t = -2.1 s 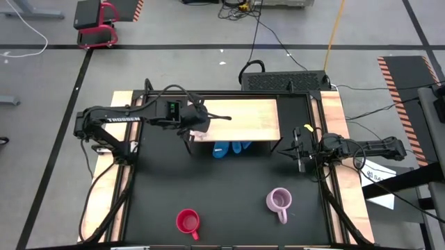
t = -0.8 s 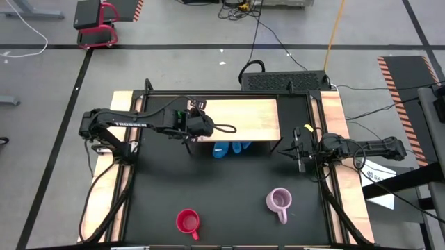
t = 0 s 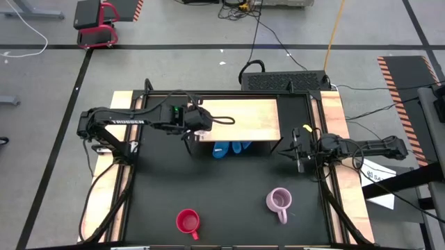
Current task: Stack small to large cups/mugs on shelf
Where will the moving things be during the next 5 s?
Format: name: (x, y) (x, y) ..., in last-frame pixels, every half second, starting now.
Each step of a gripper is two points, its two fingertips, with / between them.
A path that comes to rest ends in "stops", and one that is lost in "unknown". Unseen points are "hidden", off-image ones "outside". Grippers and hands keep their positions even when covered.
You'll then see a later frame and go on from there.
left gripper: (197, 129)/(197, 121) (194, 126)/(194, 117) (185, 115)/(184, 106) (177, 124)/(175, 117) (179, 126)/(178, 123) (179, 128)/(178, 126) (174, 130)/(173, 128) (176, 135)/(175, 133) (178, 149)/(178, 147) (179, 153)/(179, 151) (179, 154)/(179, 152)

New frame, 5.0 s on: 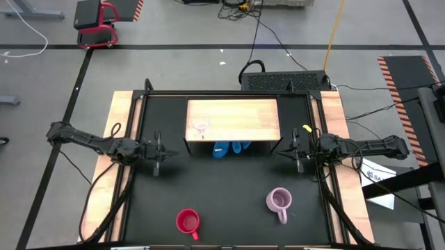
left gripper: (179, 154)/(179, 152) (179, 154)/(179, 152) (179, 156)/(179, 154) (177, 162)/(177, 160) (176, 169)/(176, 167) (175, 176)/(176, 174) (176, 185)/(177, 183) (177, 195)/(178, 193) (176, 204)/(177, 202) (187, 218)/(188, 216) (188, 212)/(190, 210)

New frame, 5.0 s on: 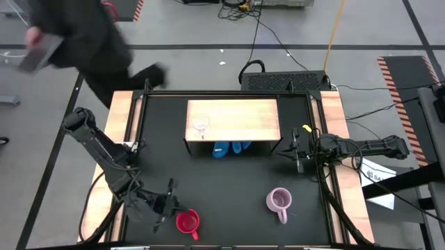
left gripper: (188, 212)/(190, 210) (186, 218)/(188, 213) (183, 222)/(187, 215) (187, 222)/(192, 214) (185, 222)/(190, 213) (183, 222)/(188, 212) (184, 221)/(188, 212) (184, 221)/(188, 212) stops

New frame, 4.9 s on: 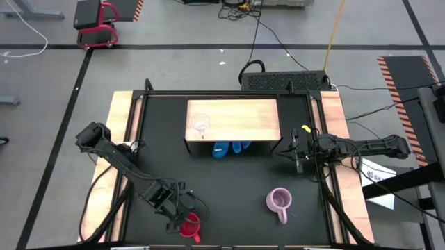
red mug: (189, 226) (189, 226) (189, 225) (187, 225) (185, 226) (183, 226) (182, 218) (181, 209) (179, 200) (179, 196) (178, 192)
left gripper: (185, 218)/(187, 214) (185, 218)/(187, 214) (185, 218)/(187, 214) (184, 218)/(186, 214) (183, 218)/(185, 214) (182, 219)/(184, 215) (181, 209)/(183, 205) (179, 198)/(181, 195) (178, 188)/(180, 185) (177, 184)/(179, 181) (176, 180)/(178, 176)

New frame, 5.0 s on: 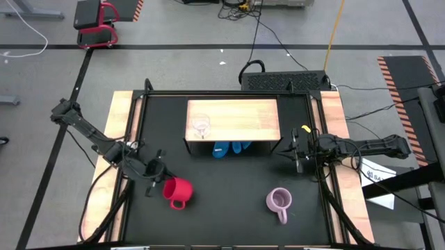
red mug: (178, 192) (181, 191) (188, 182) (198, 171) (211, 153) (218, 128) (225, 111) (228, 98) (230, 97) (231, 105) (228, 112)
left gripper: (176, 180)/(178, 176) (178, 179)/(180, 176) (184, 171)/(185, 168) (193, 160)/(193, 157) (205, 142)/(205, 138) (212, 116)/(212, 113) (219, 99)/(220, 95) (222, 86)/(223, 82) (225, 86)/(227, 83) (228, 95)/(230, 91) (226, 103)/(228, 99)

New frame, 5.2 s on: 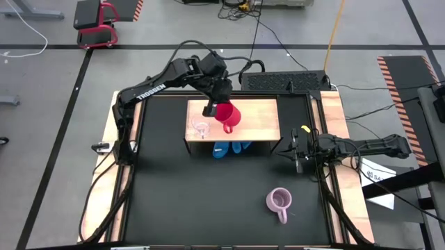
red mug: (227, 115) (226, 121) stops
left gripper: (226, 106)/(228, 103) (225, 112)/(227, 108) (225, 116)/(226, 112) stops

